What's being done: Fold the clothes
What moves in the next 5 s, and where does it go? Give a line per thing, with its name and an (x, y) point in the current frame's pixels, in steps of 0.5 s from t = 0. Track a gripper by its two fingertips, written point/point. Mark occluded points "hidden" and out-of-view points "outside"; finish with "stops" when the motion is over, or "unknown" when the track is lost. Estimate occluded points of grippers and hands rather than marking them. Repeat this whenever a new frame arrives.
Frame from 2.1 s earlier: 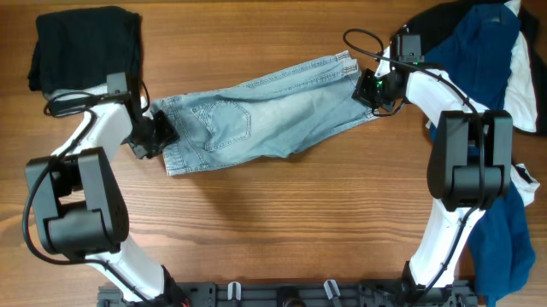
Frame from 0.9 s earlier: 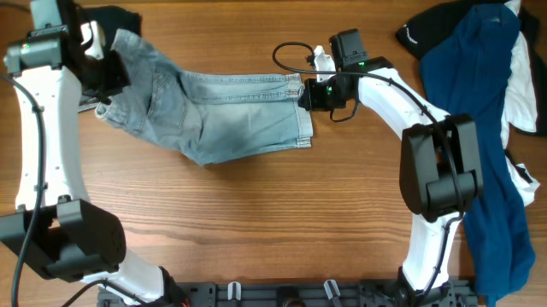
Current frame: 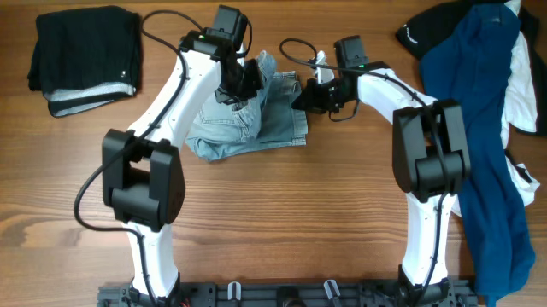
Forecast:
light blue denim shorts: (250, 113) (254, 114) (254, 114) (254, 114) (254, 114) (240, 100) (233, 95) (232, 95) (222, 91) (206, 85) (194, 85)
robot's left gripper: (252, 93)/(254, 92) (254, 103)/(291, 95) (241, 114)/(281, 113) (234, 97)/(276, 97) (226, 154)/(228, 154) (156, 123)/(181, 118) (225, 88)/(264, 103) (252, 121)/(284, 140) (260, 109)/(275, 118) (234, 107)/(236, 109) (189, 43)/(193, 44)
robot's right gripper: (294, 106)/(294, 106) (402, 16)/(407, 24) (401, 25)/(410, 35) (401, 29)/(413, 39) (401, 31)/(413, 42) (395, 32)/(409, 43) stops

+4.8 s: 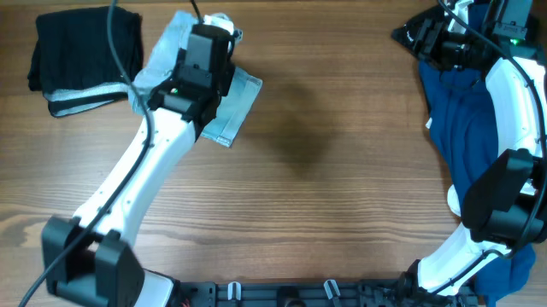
light blue denim shorts: (196, 82) (192, 90) (173, 89) (156, 85) (174, 86) (192, 87) (211, 88) (226, 88) (232, 85) stops
robot's left gripper: (203, 55)/(206, 56) (200, 71)/(203, 73) (198, 68)/(201, 69) (139, 49)/(143, 49) (138, 49)/(142, 48) (138, 55)/(142, 54) (158, 51)/(161, 50) (239, 74)/(248, 71) (262, 83)/(298, 88) (266, 90)/(291, 100) (273, 96)/(298, 117)
robot's right gripper: (393, 34)/(408, 45) (393, 35)/(407, 46) (390, 36)/(405, 47) (240, 68)/(256, 68) (210, 94)/(213, 89) (217, 107)/(217, 107) (273, 90)/(273, 90) (291, 80)/(301, 77) (377, 17)/(396, 17) (376, 20)/(395, 20) (374, 25)/(392, 25)

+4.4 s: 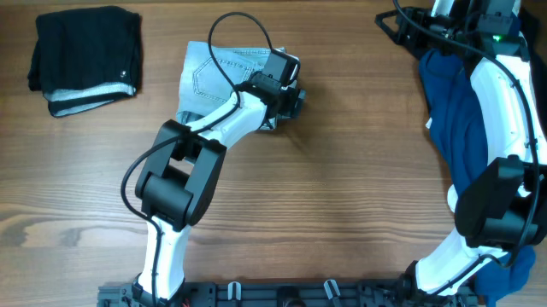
light blue denim shorts: (232, 85) (235, 85) (237, 85) (238, 85) hidden (55, 27) (62, 42) (70, 53) (76, 55) (82, 56) (86, 57)
robot's left gripper: (265, 89)/(297, 100) (271, 92)/(298, 112) (295, 113)/(299, 119) (252, 85)/(254, 86) outside outside (20, 5)/(24, 6) (128, 23)/(168, 32) (78, 23)/(116, 10) (110, 38)/(145, 27) outside
robot's right gripper: (377, 19)/(395, 19) (375, 25)/(394, 25) (373, 26)/(391, 26) (373, 29)/(392, 29) (355, 32)/(375, 31) (337, 42)/(359, 40) (337, 47)/(359, 45) (337, 46)/(359, 45) (337, 46)/(359, 45) (333, 42)/(363, 38) (358, 39)/(401, 17)

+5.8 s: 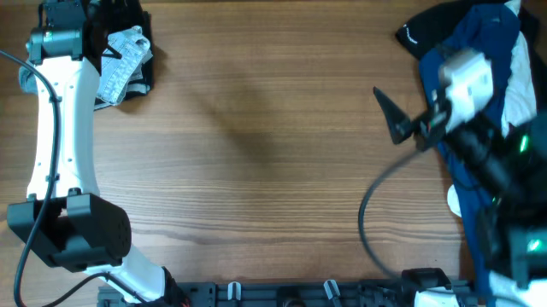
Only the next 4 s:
robot's left gripper: (85, 10)/outside (85, 10)/outside (86, 10)/outside (89, 21)/(136, 9) (91, 8)/outside (100, 117)/(152, 111) (119, 157)/(166, 152) (128, 166)/(172, 160) (128, 166)/(172, 160)
robot's right gripper: (376, 88)/(433, 47) (363, 166)/(407, 147) (364, 168)/(408, 152) stops

